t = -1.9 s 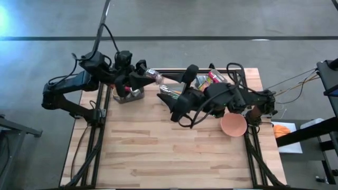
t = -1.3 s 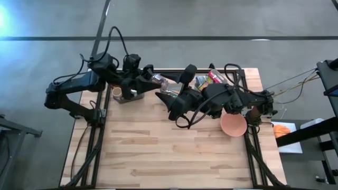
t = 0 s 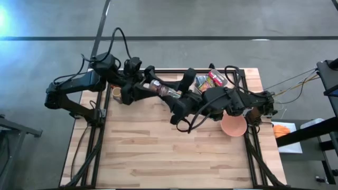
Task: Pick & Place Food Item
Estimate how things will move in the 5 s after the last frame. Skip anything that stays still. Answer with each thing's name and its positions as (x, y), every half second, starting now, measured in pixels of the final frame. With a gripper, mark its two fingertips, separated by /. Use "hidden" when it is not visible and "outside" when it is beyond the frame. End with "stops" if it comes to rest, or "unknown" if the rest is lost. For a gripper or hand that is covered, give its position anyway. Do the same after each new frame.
clear spice jar: (159, 88) (164, 111) (165, 117) (165, 116) (164, 116) (164, 116) (164, 116) (164, 116) (162, 113) (155, 98) (147, 83)
robot's left gripper: (167, 84)/(159, 93) (161, 96)/(151, 105) (163, 107)/(152, 115) (167, 118)/(157, 124) (167, 118)/(158, 124) (166, 120)/(158, 125) (169, 126)/(161, 130) (167, 127)/(162, 129) (168, 125)/(163, 128) (166, 106)/(162, 111) (159, 84)/(157, 92)
robot's right gripper: (159, 92)/(161, 82) (166, 114)/(164, 104) (168, 121)/(165, 112) (168, 124)/(164, 115) (166, 123)/(163, 114) (165, 122)/(162, 113) (165, 122)/(162, 113) (165, 123)/(162, 114) (165, 123)/(161, 112) (159, 110)/(158, 93) (151, 94)/(155, 77)

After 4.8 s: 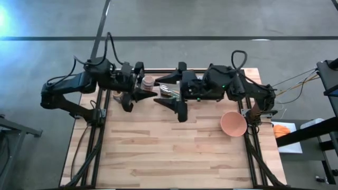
robot's left gripper: (160, 86)/(158, 94) (160, 82)/(158, 91) (164, 83)/(162, 91) (164, 82)/(162, 90) (164, 81)/(161, 89) (163, 80)/(161, 89) (163, 81)/(161, 90) (163, 81)/(160, 90) (164, 80)/(161, 89) stops
robot's right gripper: (154, 99)/(156, 81) (149, 91)/(154, 74) (145, 88)/(151, 73) (146, 84)/(149, 76) (146, 91)/(150, 76) (148, 90)/(151, 78) (148, 88)/(150, 81) (147, 93)/(150, 81) (147, 93)/(150, 79) (147, 95)/(148, 81) (147, 91)/(149, 81)

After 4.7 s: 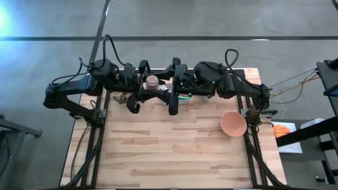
clear spice jar: (152, 84) (153, 83) (153, 90) (155, 95) (157, 94) hidden hidden hidden hidden hidden hidden
robot's left gripper: (165, 80)/(164, 89) (166, 80)/(164, 89) (166, 80)/(163, 96) (162, 87)/(160, 102) (151, 91)/(153, 97) (154, 94)/(161, 98) (156, 92)/(164, 95) (159, 93)/(164, 95) (160, 94)/(164, 96) (161, 95)/(164, 98) (163, 96)/(165, 99)
robot's right gripper: (147, 95)/(148, 81) (147, 90)/(149, 81) (149, 97)/(149, 88) (152, 101)/(152, 92) (157, 98)/(157, 90) (155, 98)/(155, 90) (157, 98)/(157, 91) (156, 99)/(156, 91) stops

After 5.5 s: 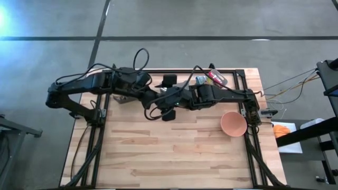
clear spice jar: hidden (153, 90) hidden hidden hidden hidden hidden hidden (136, 83) stops
robot's left gripper: (162, 96)/(164, 99) (150, 89)/(154, 92) (136, 76)/(140, 79) (132, 73)/(136, 76) (133, 75)/(137, 78) (133, 78)/(137, 81) (135, 82)/(138, 85) (136, 82)/(139, 86) (135, 81)/(140, 87) (132, 79)/(139, 86) (130, 73)/(139, 79)
robot's right gripper: (156, 101)/(156, 87) (158, 98)/(160, 83) (165, 99)/(167, 84) (171, 102)/(174, 87) (176, 106)/(178, 91) (174, 105)/(178, 92) (174, 106)/(178, 92) (174, 106)/(178, 92) (174, 106)/(178, 92) (174, 106)/(178, 92) (178, 98)/(181, 83)

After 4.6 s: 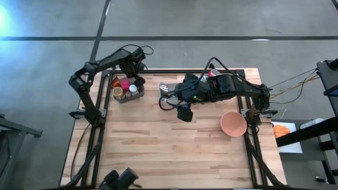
robot's left gripper: (131, 77)/(138, 85) (131, 74)/(140, 80) (130, 79)/(135, 89) (128, 95)/(130, 105) (135, 105)/(133, 116) (137, 108)/(136, 119) (138, 110)/(136, 121) stops
robot's right gripper: (174, 106)/(177, 91) (181, 94)/(184, 80) (195, 85)/(199, 72) (214, 84)/(219, 75) (226, 94)/(228, 85) (227, 99)/(228, 89) (221, 102)/(223, 92) (217, 103)/(218, 93) (213, 112)/(214, 101) stops

